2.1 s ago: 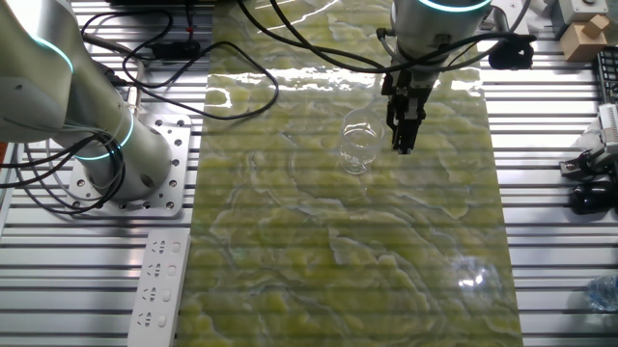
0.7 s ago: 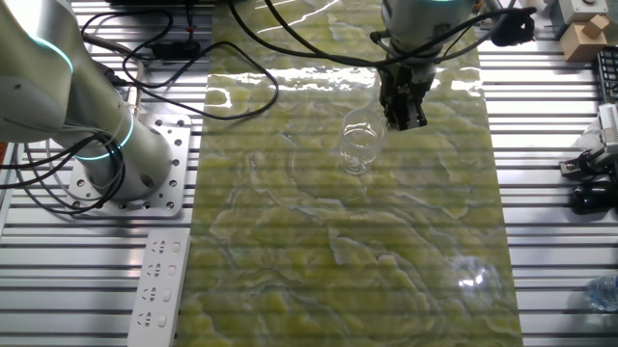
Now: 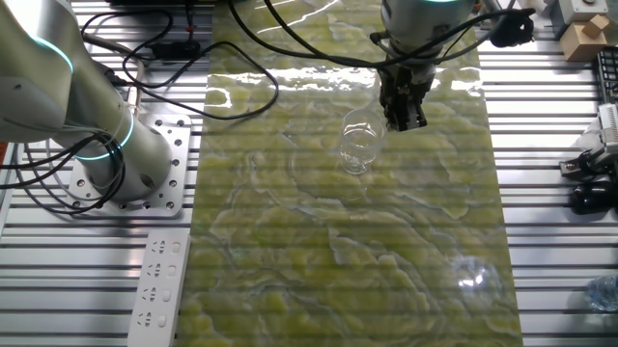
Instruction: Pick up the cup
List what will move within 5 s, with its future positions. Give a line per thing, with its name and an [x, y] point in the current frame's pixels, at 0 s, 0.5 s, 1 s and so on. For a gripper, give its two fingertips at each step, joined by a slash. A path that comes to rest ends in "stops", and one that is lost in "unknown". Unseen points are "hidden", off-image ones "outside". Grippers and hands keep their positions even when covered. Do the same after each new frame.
gripper: [392, 127]/[393, 128] [392, 127]/[393, 128] [392, 127]/[393, 128] [401, 120]/[401, 120] [418, 111]/[418, 111] [410, 112]/[410, 112] [402, 109]/[402, 110] [388, 104]/[395, 117] [384, 93]/[393, 123] [379, 86]/[394, 132] [378, 91]/[393, 135]

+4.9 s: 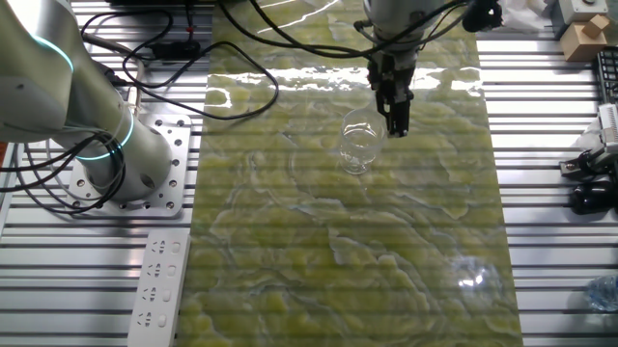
gripper: [378, 90]/[393, 134] [378, 92]/[394, 135] [378, 92]/[392, 137] [372, 95]/[386, 140] [369, 105]/[385, 148] [366, 111]/[384, 154] [362, 110]/[379, 154] [362, 112]/[378, 156] [361, 113]/[377, 156] [361, 117]/[376, 154] [361, 119]/[376, 156]

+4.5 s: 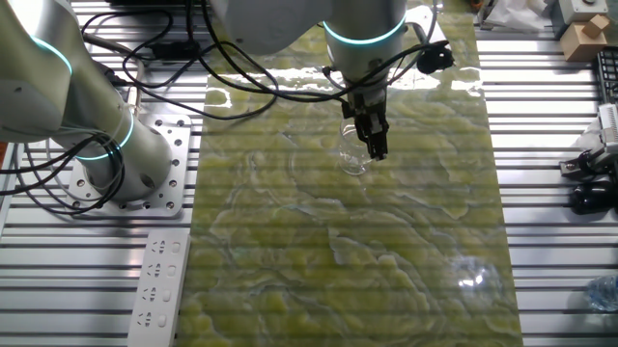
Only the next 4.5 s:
clear glass cup: [360, 143] [360, 141] [360, 140] [360, 139] [360, 131] [360, 121] [357, 108] [353, 98] [349, 93] [344, 90]
gripper: [361, 117]/[376, 154] [361, 119]/[376, 156] [362, 116]/[377, 153] [362, 111]/[379, 150] [363, 104]/[379, 144] [363, 94]/[380, 135] [362, 76]/[377, 119] [360, 68]/[375, 110] [356, 61]/[371, 104] [351, 58]/[366, 102]

